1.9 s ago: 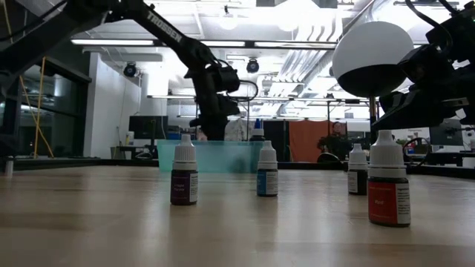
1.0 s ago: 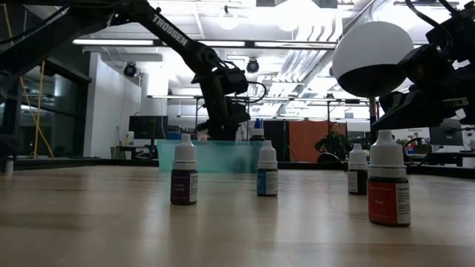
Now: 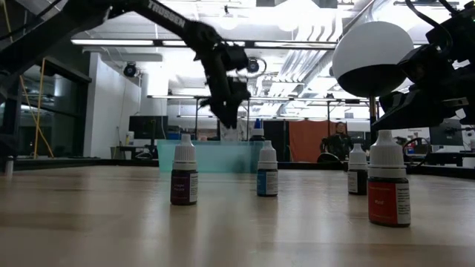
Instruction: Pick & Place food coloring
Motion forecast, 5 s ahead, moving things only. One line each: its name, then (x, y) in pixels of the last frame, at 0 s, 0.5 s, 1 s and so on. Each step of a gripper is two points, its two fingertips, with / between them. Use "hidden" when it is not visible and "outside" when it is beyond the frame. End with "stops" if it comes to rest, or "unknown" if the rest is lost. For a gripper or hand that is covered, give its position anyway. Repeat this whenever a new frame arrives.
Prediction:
left gripper: (227, 128)/(235, 128) (243, 72)/(249, 70) (238, 50)/(242, 48) (226, 41)/(230, 39) (245, 61)/(249, 58) (287, 95)/(292, 90) (330, 129)/(335, 122) (347, 146)/(347, 140) (364, 162)/(359, 157) (362, 167)/(357, 163) (361, 169)/(356, 166)

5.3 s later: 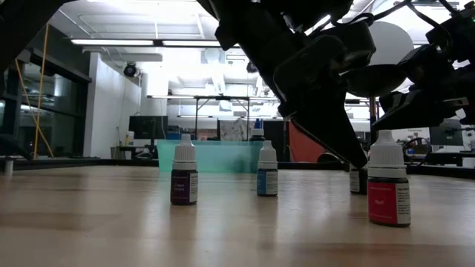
black-label food coloring bottle: (359, 169) (366, 128) (333, 91) (270, 82) (215, 112) hidden hidden hidden hidden hidden hidden
left gripper: (361, 168)/(358, 166) (368, 127)/(364, 126) (333, 89)/(333, 88) (269, 82)/(274, 80) (214, 114)/(219, 112) (212, 129)/(218, 127) (211, 144)/(217, 143) (210, 156)/(217, 155) (213, 155)/(221, 153) (215, 154)/(224, 151) (218, 131)/(228, 128)

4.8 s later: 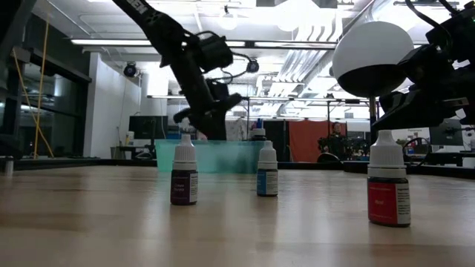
left gripper: (216, 153)/(226, 150) (221, 99)/(230, 95) (224, 73)/(229, 63) (174, 77)/(192, 66) (119, 83)/(137, 72) (65, 87)/(81, 77) (11, 92)/(24, 82) (0, 122)/(26, 112) (0, 154)/(39, 143) (0, 162)/(31, 152) (0, 170)/(23, 162)

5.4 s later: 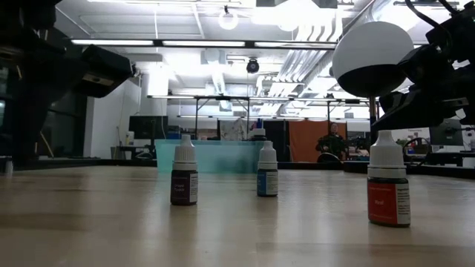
green-label food coloring bottle: hidden (3, 99) (74, 58) (172, 73) (196, 102) (205, 128) hidden hidden hidden hidden hidden
left gripper: (0, 177)/(16, 170) (0, 118)/(17, 114) (69, 53)/(84, 53) (168, 72)/(176, 70) (193, 102)/(200, 99) (203, 128)/(209, 126) (206, 149)/(213, 148) (210, 158)/(217, 157) (213, 159)/(221, 157) (212, 156)/(224, 155) (219, 128)/(229, 125)

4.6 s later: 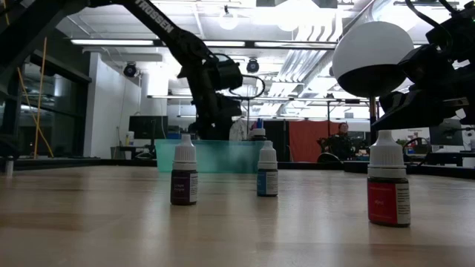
left gripper: (212, 156)/(224, 154) (221, 121)/(231, 118) (219, 89)/(235, 87) (216, 56)/(238, 57) (217, 37)/(243, 39) (228, 72)/(254, 74) (238, 107)/(265, 108) (249, 139)/(275, 139) (256, 159)/(281, 158) (256, 165)/(281, 162) (266, 164)/(279, 162)

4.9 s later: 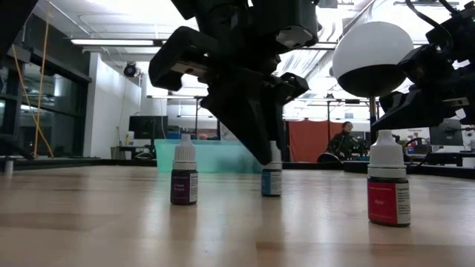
blue-label food coloring bottle: (272, 170) (273, 151) (264, 79) (231, 88) (197, 98) (191, 116) (204, 136) (215, 146) hidden hidden hidden
left gripper: (266, 165)/(279, 162) (268, 146)/(279, 143) (261, 74)/(268, 72) (228, 84)/(234, 83) (195, 95)/(200, 94) (189, 113)/(194, 112) (202, 135)/(208, 133) (212, 149)/(218, 147) (211, 155)/(217, 154) stops

